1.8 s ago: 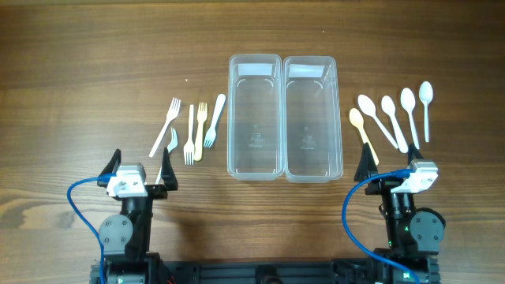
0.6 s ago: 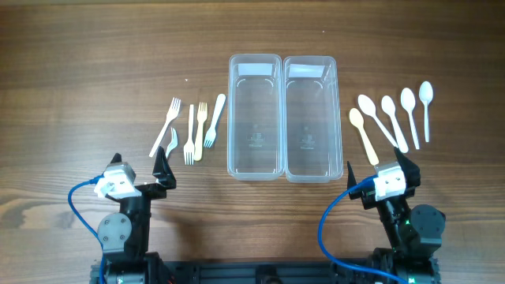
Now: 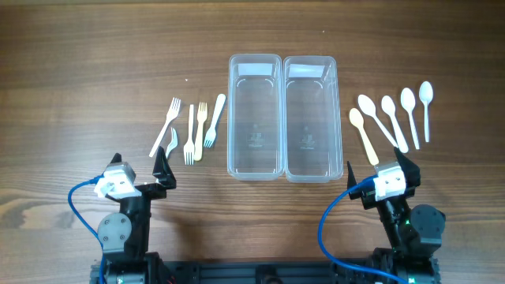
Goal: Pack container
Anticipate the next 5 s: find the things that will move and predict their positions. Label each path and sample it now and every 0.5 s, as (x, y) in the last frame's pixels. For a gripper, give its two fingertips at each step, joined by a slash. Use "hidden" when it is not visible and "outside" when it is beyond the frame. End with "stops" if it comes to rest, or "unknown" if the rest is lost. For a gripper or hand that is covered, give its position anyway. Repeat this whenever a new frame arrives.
robot's left gripper: (120, 154)/(160, 149) (120, 154)/(160, 149) (120, 154)/(160, 149) (120, 154)/(160, 149) (120, 154)/(160, 149) (121, 154)/(161, 149) (124, 159)/(162, 150) (117, 134)/(157, 123) (139, 129)/(178, 128) (133, 119)/(173, 119) (124, 124)/(166, 123)
robot's right gripper: (350, 163)/(392, 149) (350, 163)/(392, 149) (350, 163)/(392, 149) (350, 163)/(392, 149) (350, 163)/(392, 149) (330, 176)/(366, 152) (333, 169)/(368, 152) (345, 115)/(380, 109) (357, 109)/(394, 114) (367, 102)/(403, 110) (370, 118)/(401, 125)

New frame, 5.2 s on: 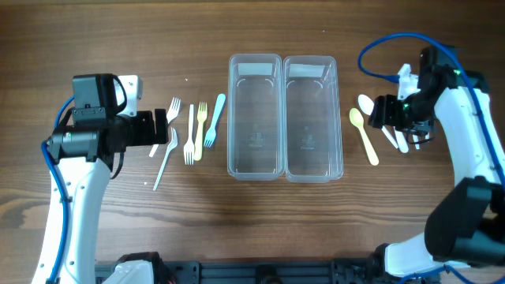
yellow plastic spoon: (363, 135) (363, 135) (363, 135) (368, 136) (368, 134) (367, 131) (326, 99) (314, 110) (313, 120) stops
robot's right gripper: (371, 122)/(397, 127) (355, 133)/(379, 132) (355, 135)/(372, 135) (364, 137)/(372, 138) (367, 134)/(371, 135) (366, 140)/(368, 140) (329, 87)/(331, 87) (300, 102)/(329, 100) (387, 85)/(415, 89) (372, 115)/(390, 118) (376, 119)/(380, 120)

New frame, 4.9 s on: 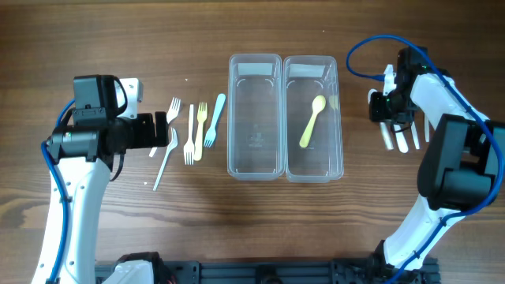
white plastic spoon: (380, 118) (368, 98) (341, 99) (305, 112) (297, 115) (297, 115) (297, 115) (297, 115) (295, 111) stops
white wide-handled plastic spoon: (398, 124) (398, 124) (398, 124) (398, 124) (398, 124) (396, 124) (380, 96) (333, 84) (320, 109) (312, 124) (312, 124)
robot's right gripper: (374, 118)/(382, 119) (374, 123)/(374, 123) (323, 92)/(323, 92) (311, 95)/(328, 94) (399, 88)/(423, 94) (383, 117)/(401, 121) (390, 123)/(392, 123) (329, 83)/(331, 83) (321, 74)/(347, 72) (401, 81)/(431, 87) (401, 104)/(424, 110)

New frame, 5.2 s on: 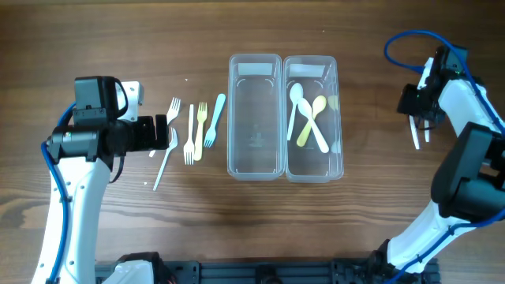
white plastic spoon: (411, 115) (408, 116) (389, 101) (346, 97) (316, 129) (322, 134) stops
white plastic spoon: (426, 109) (426, 109) (426, 109) (426, 109) (426, 109) (426, 109) (426, 109) (422, 109) (402, 95) (362, 88) (316, 130)
robot's left gripper: (125, 132)/(166, 131) (125, 132)/(166, 131) (125, 132)/(166, 131) (125, 132)/(166, 131) (125, 132)/(166, 131) (125, 132)/(166, 131) (125, 135)/(167, 134) (125, 135)/(167, 134) (125, 135)/(167, 134) (129, 134)/(170, 133) (125, 111)/(167, 110)
robot's right gripper: (403, 106)/(421, 111) (402, 118)/(410, 120) (394, 120)/(394, 120) (327, 88)/(328, 88) (333, 73)/(358, 73) (421, 83)/(448, 93) (413, 102)/(436, 108) (413, 109)/(423, 112) (405, 119)/(406, 120) (338, 84)/(338, 84) (324, 85)/(351, 89)

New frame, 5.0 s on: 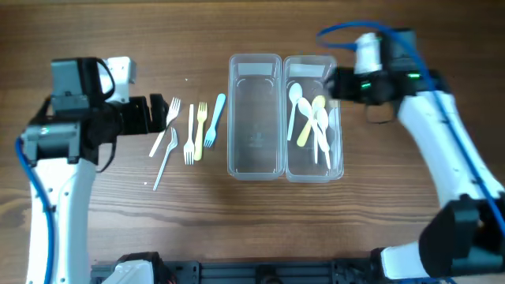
thin white plastic fork: (166, 158) (166, 158) (166, 158) (166, 159) (165, 156) (169, 136) (250, 101) (266, 130) stops
robot's left gripper: (125, 111)/(167, 110) (122, 119)/(162, 116) (159, 136)/(183, 143) (159, 150)/(180, 156) (169, 162)/(171, 162) (162, 129)/(162, 129) (251, 100)/(251, 101) (235, 105)/(260, 105) (164, 101)/(185, 104) (157, 120)/(171, 123) (162, 125)/(171, 128)
robot's right gripper: (324, 85)/(351, 89) (410, 65)/(444, 82) (410, 65)/(443, 83) (409, 68)/(442, 86) (408, 70)/(441, 88) (407, 72)/(440, 91) (406, 73)/(439, 92) (407, 73)/(438, 94) (406, 74)/(438, 95) (404, 79)/(435, 101) (404, 80)/(435, 101)

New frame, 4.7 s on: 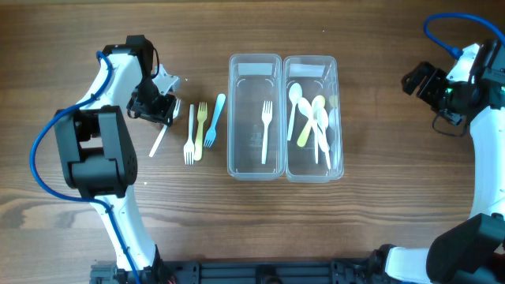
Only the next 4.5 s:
white plastic fork: (166, 126) (169, 128) (189, 121) (264, 97) (272, 126) (272, 130) stops
white plastic fork: (189, 136) (189, 136) (189, 136) (189, 136) (189, 136) (189, 136) (189, 136) (189, 136) (189, 139) (237, 102)
robot's left gripper: (159, 121)/(171, 124) (167, 128)/(167, 128) (177, 114)/(177, 114) (269, 103)/(270, 103) (239, 85)/(277, 95) (172, 112)/(198, 113) (181, 125)/(198, 127) (178, 133)/(194, 134) (191, 139)/(191, 139) (240, 79)/(241, 79)

